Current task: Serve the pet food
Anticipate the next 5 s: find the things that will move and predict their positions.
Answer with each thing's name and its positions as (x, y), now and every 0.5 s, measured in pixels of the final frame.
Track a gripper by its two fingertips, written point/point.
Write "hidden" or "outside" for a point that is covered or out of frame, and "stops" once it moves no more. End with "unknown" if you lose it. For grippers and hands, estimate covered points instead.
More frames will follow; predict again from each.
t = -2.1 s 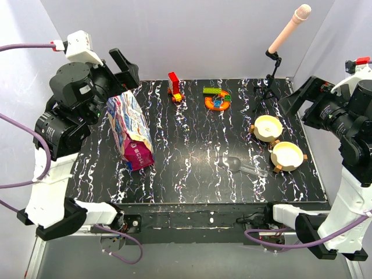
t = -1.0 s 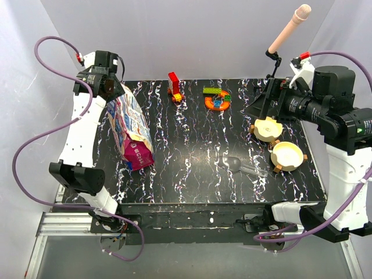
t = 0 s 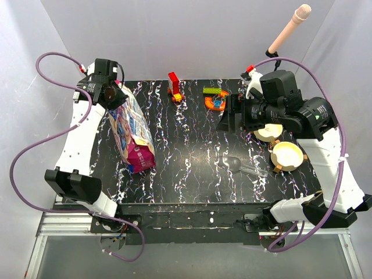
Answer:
colorful pet food bag: (133, 131) (152, 140) (159, 139) (164, 137) (168, 136) stops
robot's left gripper: (121, 104)/(122, 103) (157, 117)/(159, 116) (166, 118)/(167, 117) (172, 113)/(173, 112) (168, 106)/(181, 98) (153, 102)/(163, 95) (169, 110)/(174, 107) (167, 110)/(171, 107) (169, 113)/(173, 110) (170, 113)/(174, 111) (164, 112)/(172, 107)
robot's right gripper: (217, 127)/(236, 125) (202, 129)/(221, 127) (185, 118)/(203, 120) (166, 123)/(181, 124) (179, 127)/(179, 127) (177, 129)/(177, 129) stops

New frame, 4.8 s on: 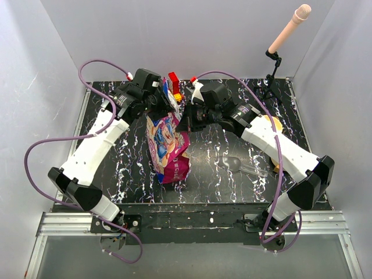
colorful pet food bag: (168, 135) (168, 135) (168, 135) (167, 137) (166, 138) (166, 138) (166, 140) (167, 141) stops
robot's left gripper: (166, 114)/(173, 109) (164, 111)/(170, 107) (167, 113)/(171, 110) (167, 116)/(173, 113) (165, 114)/(167, 114) (164, 115)/(165, 114) (156, 118)/(158, 117) (154, 116)/(162, 112) (147, 118)/(148, 118) (141, 117)/(146, 116) (138, 120)/(152, 117)
robot's right gripper: (176, 129)/(176, 129) (176, 130)/(176, 130) (176, 130)/(176, 130) (173, 130)/(173, 130) (169, 124)/(181, 122) (169, 111)/(178, 112) (167, 115)/(167, 115) (166, 117)/(166, 117) (179, 119)/(179, 119) stops

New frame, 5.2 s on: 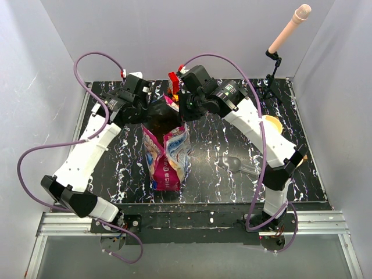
colorful pet food bag: (166, 144) (163, 144) (159, 145) (162, 147) (162, 146) (149, 136) (147, 135) (159, 143) (168, 147) (147, 134) (130, 136)
robot's left gripper: (142, 118)/(144, 118) (139, 102)/(140, 102) (150, 116)/(151, 115) (152, 114)/(154, 114) (142, 121)/(151, 121) (131, 103)/(133, 103) (148, 122)/(149, 122) (158, 116)/(159, 116) (183, 123)/(185, 123) (128, 98)/(130, 98) (142, 116)/(144, 116)
robot's right gripper: (178, 120)/(178, 120) (169, 112)/(169, 112) (185, 129)/(185, 129) (190, 130)/(190, 130) (186, 129)/(186, 129) (160, 113)/(160, 113) (183, 140)/(183, 140) (186, 129)/(186, 129) (202, 145)/(202, 145) (141, 112)/(141, 112) (175, 144)/(175, 144)

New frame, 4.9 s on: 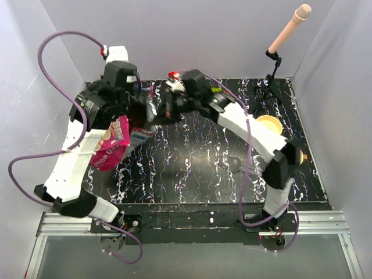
colorful pet food bag: (123, 130) (148, 153) (148, 152) (149, 153) (150, 154) stops
clear plastic scoop: (239, 166) (239, 166) (239, 166) (239, 166) (239, 166) (239, 166) (239, 166) (232, 163) (222, 159) (219, 160) (215, 159)
robot's left gripper: (124, 93)/(126, 92) (159, 125)/(161, 124) (149, 130)/(164, 130) (145, 129)/(147, 129) (154, 130)/(155, 130) (158, 132)/(160, 132) stops
robot's right gripper: (149, 123)/(149, 123) (186, 148)/(186, 148) (178, 142)/(178, 142) (176, 142)/(176, 142) (218, 141)/(233, 143) (240, 161)/(250, 165) (233, 164)/(245, 168) (220, 158)/(228, 162) (207, 140)/(217, 144) (217, 165)/(225, 164) (219, 165)/(219, 165)

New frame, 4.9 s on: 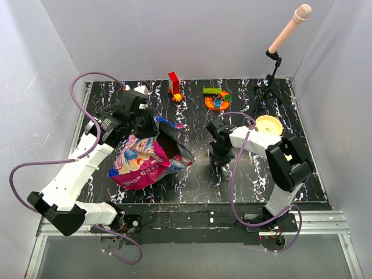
colorful pet food bag: (151, 155) (151, 157) (151, 157) (151, 158) (151, 159) (151, 159) (151, 159) (152, 157) (157, 156) (161, 156) (164, 156)
clear plastic scoop: (219, 161) (199, 151) (200, 153) (207, 155) (206, 156) (204, 157) (205, 160) (215, 161) (222, 159) (203, 150) (185, 148)
robot's left gripper: (158, 132)/(160, 132) (156, 133)/(158, 132) (154, 133)/(156, 133) (156, 134)/(157, 133) (157, 136)/(159, 136) (157, 136)/(159, 136) (158, 137)/(159, 137) (158, 133)/(159, 133) (165, 128)/(167, 128) (174, 134)/(176, 134) (180, 134)/(182, 134)
robot's right gripper: (221, 166)/(221, 166) (195, 156)/(195, 156) (200, 163)/(200, 163) (206, 161)/(210, 163) (198, 165)/(210, 163) (196, 159)/(208, 158) (204, 160)/(207, 160) (208, 172)/(211, 172) (225, 160)/(229, 160) (203, 162)/(207, 162) (183, 150)/(186, 150)

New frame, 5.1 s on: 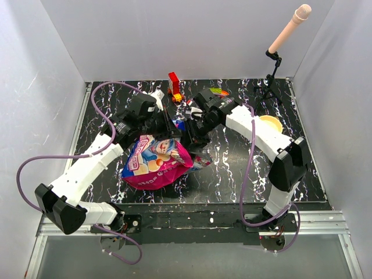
colorful pet food bag: (165, 156) (166, 158) (149, 162) (150, 162) (167, 158) stops
clear plastic scoop: (183, 148) (180, 149) (163, 146) (161, 147) (177, 144) (186, 144) (194, 145) (194, 145) (192, 143) (191, 142) (190, 141)
robot's left gripper: (180, 134)/(182, 134) (184, 136)/(185, 136) (171, 136)/(172, 135) (167, 134)/(168, 134) (172, 129)/(173, 129) (171, 129)/(173, 128) stops
robot's right gripper: (183, 153)/(186, 154) (192, 160)/(196, 159) (154, 158)/(156, 158) (161, 156)/(162, 157) (171, 151)/(174, 152) (185, 151)/(188, 152) (199, 151)/(200, 152) (196, 150)/(198, 152) (195, 149)/(197, 151) (196, 150)/(197, 152) (196, 147)/(196, 149)

